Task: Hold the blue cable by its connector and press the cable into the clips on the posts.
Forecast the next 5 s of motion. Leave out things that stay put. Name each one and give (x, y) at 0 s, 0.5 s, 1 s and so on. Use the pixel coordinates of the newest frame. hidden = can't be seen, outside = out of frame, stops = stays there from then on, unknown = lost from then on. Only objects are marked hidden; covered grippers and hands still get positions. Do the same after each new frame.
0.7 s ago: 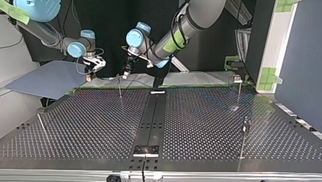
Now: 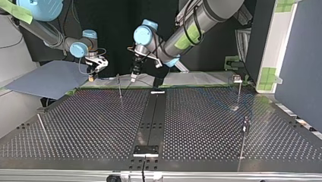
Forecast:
blue cable with connector: (195, 91) (194, 91) (194, 91) (192, 94) (190, 97) (188, 101) stops
robot's left gripper: (133, 79) (134, 75) (136, 72) (142, 72) (150, 63) (161, 49) (164, 45) stops
robot's right gripper: (94, 78) (95, 78) (93, 77) (90, 81) (82, 85) (80, 90) stops

